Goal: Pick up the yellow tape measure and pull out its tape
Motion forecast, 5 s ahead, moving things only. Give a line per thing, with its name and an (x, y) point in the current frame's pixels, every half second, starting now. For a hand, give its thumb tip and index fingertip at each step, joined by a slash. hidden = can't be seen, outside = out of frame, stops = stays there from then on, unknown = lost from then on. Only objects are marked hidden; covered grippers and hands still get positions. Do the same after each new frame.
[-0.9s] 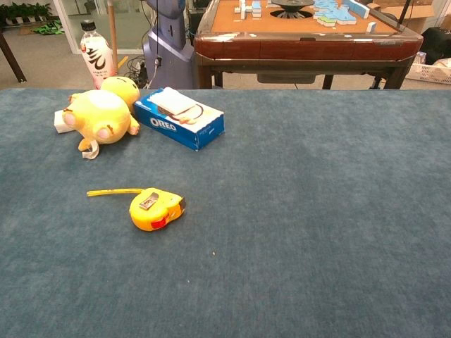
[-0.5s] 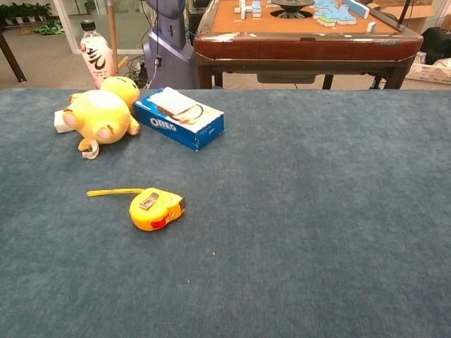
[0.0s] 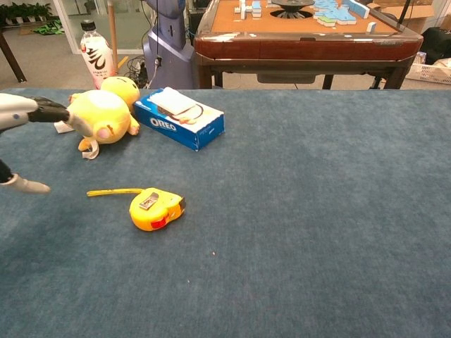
yellow tape measure: (156, 208) (156, 208) (156, 208) (156, 208) (156, 211) (155, 176) (168, 125) (183, 91) (196, 90) (203, 93) (204, 95)
left robot hand: (49, 189)/(90, 134) (103, 204)/(147, 157) (125, 223)/(167, 180) (134, 230)/(171, 190) (141, 233)/(169, 194) (143, 198)/(164, 158) (158, 151)/(175, 105) (174, 121)/(189, 69) (188, 120)/(202, 67) (196, 123)/(209, 70) (197, 125)/(211, 72)
right robot hand: outside outside outside outside outside outside outside (300, 65)/(286, 41) (258, 75)/(247, 52) (242, 83)/(233, 62) (236, 86)/(227, 65)

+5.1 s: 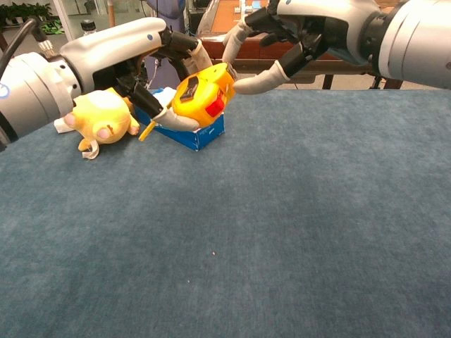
yellow tape measure: (204, 95) (204, 97) (200, 97) (194, 99) (187, 102) (187, 103) (187, 103) (181, 104) (164, 121) (144, 153) (129, 166)
left robot hand: (197, 125)/(211, 73) (198, 127)/(212, 74) (194, 127)/(208, 75) (187, 129)/(201, 77) (180, 131)/(195, 79) (180, 131)/(196, 80) (180, 130)/(195, 80) (174, 132)/(189, 81) (154, 148)/(172, 101) (129, 177)/(152, 134) (114, 188)/(138, 147)
right robot hand: (235, 87)/(226, 66) (230, 90)/(221, 68) (231, 94)/(223, 71) (235, 96)/(227, 75) (240, 95)/(239, 80) (241, 93)/(245, 83) (242, 82)/(245, 81) (248, 72)/(250, 74) (278, 56)/(278, 58) (323, 42)/(319, 44) outside

